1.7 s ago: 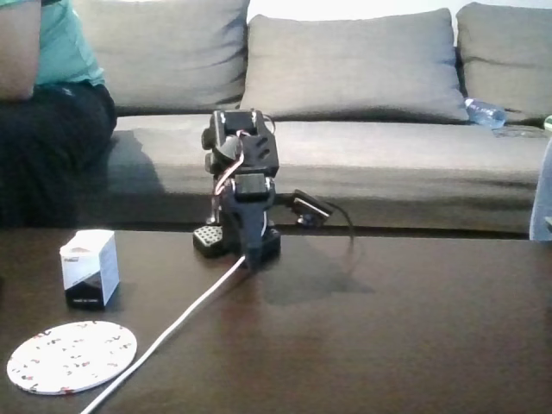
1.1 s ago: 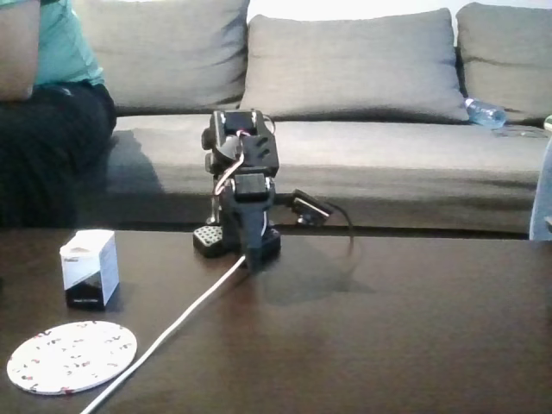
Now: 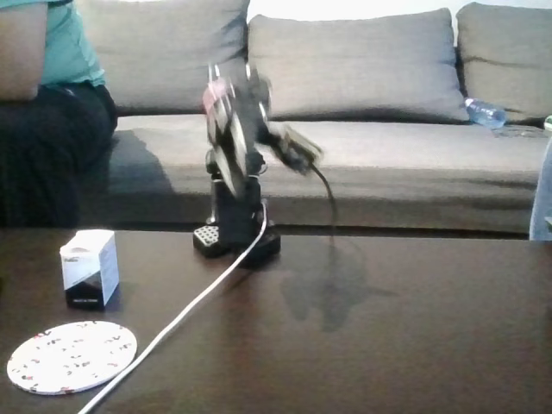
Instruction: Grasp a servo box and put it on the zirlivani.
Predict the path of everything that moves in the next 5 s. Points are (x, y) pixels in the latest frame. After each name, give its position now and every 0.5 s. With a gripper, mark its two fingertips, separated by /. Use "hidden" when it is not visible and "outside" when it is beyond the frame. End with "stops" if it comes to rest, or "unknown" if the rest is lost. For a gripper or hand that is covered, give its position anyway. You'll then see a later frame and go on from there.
white and black servo box: (90, 269) (90, 269) (90, 269) (90, 269) (90, 269) (90, 269) (90, 269) (90, 269) (90, 270) (94, 264) (118, 238)
gripper: (236, 192)/(243, 174) (148, 178)/(162, 178) (86, 190)/(108, 194) (56, 201)/(108, 207) (52, 208)/(110, 209) (53, 222)/(108, 221) (47, 237)/(102, 235) (59, 263)/(112, 259) (80, 260)/(115, 258) (82, 257)/(102, 256) (109, 222)/(129, 222)

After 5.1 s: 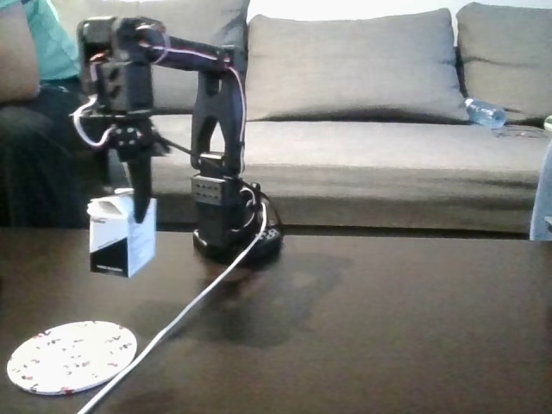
white and black servo box: (122, 233) (124, 246) (105, 268) (66, 292) (52, 305) (57, 313) (61, 318) stops
gripper: (115, 222)/(135, 223) (117, 232)/(134, 236) (106, 260)/(113, 266) (69, 275)/(66, 284) (59, 298)/(54, 309) (61, 299)/(54, 317) (64, 294)/(57, 321) (57, 289)/(51, 317) (61, 250)/(58, 270) (189, 270)/(190, 271) (232, 286)/(232, 286)

